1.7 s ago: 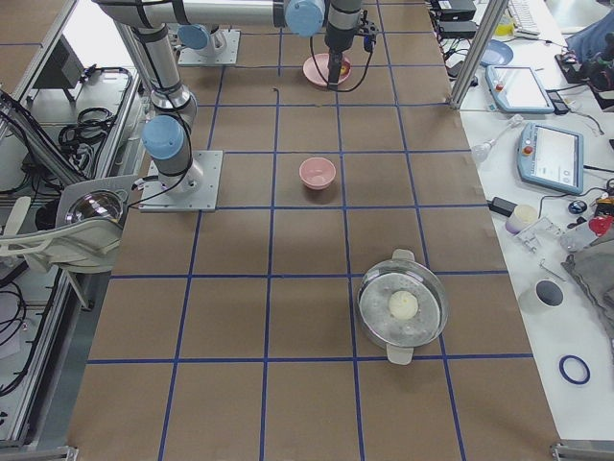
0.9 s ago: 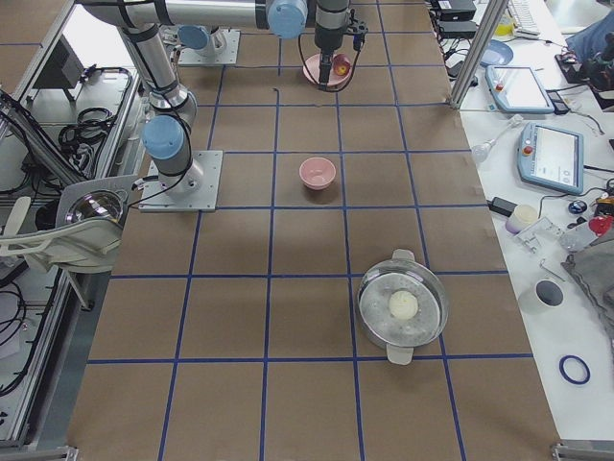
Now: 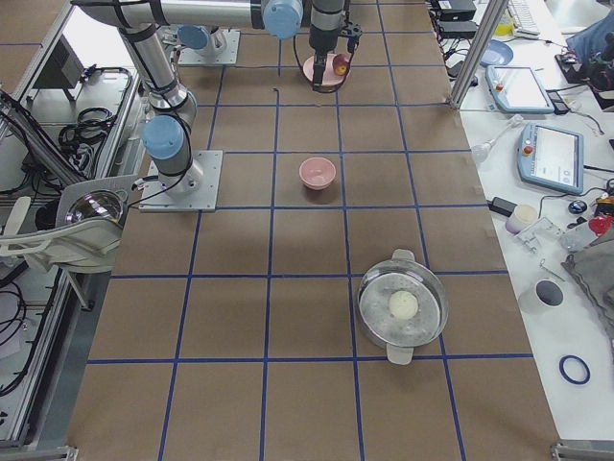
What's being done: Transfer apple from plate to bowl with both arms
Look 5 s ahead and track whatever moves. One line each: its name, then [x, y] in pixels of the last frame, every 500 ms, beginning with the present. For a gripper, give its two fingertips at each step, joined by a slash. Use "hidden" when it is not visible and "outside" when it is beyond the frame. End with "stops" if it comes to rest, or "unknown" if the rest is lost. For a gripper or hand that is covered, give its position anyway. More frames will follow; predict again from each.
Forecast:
robot's left gripper: outside outside outside outside outside outside/[336, 0] [339, 18]/[342, 29] [340, 39]/[342, 52] [339, 52]/[342, 65] [339, 61]/[341, 73] [343, 61]/[344, 70]
robot's right gripper: [319, 71]/[316, 90] [319, 71]/[316, 90] [319, 73]/[316, 92] [322, 83]/[321, 102] [323, 123]/[322, 145] [314, 163]/[314, 186] [312, 183]/[311, 206] [312, 184]/[311, 206] [308, 187]/[308, 196] [309, 174]/[309, 175] [312, 137]/[312, 137]

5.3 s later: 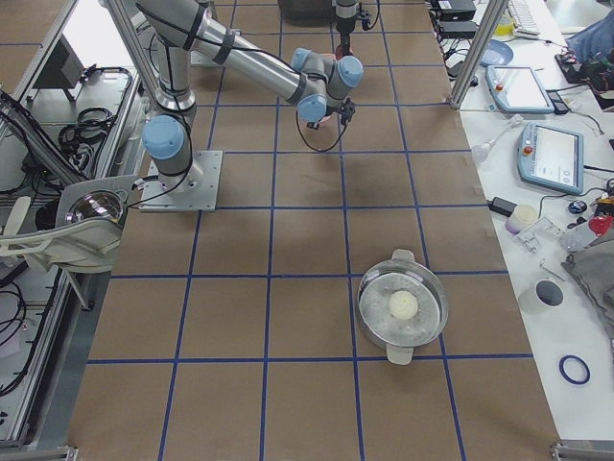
red apple: [343, 52] [345, 45] [347, 37] hidden hidden hidden hidden [314, 96] [313, 102] [313, 110] [313, 117]
robot's left gripper: [344, 52]/[345, 62] [346, 42]/[347, 51] [347, 35]/[348, 45] [346, 30]/[348, 40] [344, 35]/[346, 45] [333, 56]/[336, 66] [318, 77]/[321, 87] [315, 92]/[318, 103] [311, 99]/[314, 110] [312, 93]/[316, 107] [328, 66]/[330, 78]
robot's right gripper: [309, 126]/[309, 127] [308, 127]/[307, 128] [307, 125]/[307, 126] [311, 118]/[308, 127] [331, 91]/[325, 111] [334, 77]/[329, 95] [335, 73]/[329, 92] [335, 69]/[329, 88] stops

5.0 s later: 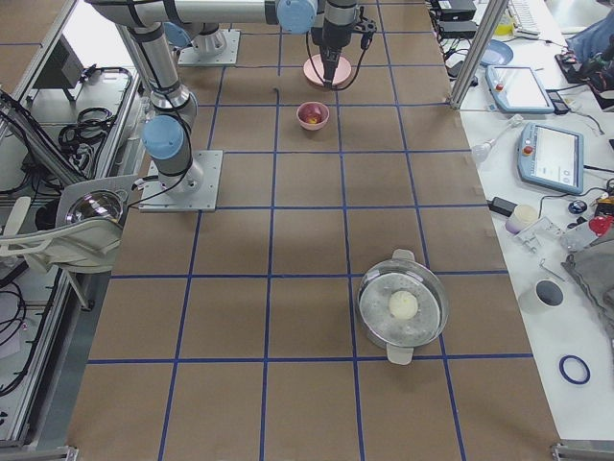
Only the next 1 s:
robot's left gripper: [328, 66]/[330, 78] [335, 16]/[337, 27] outside

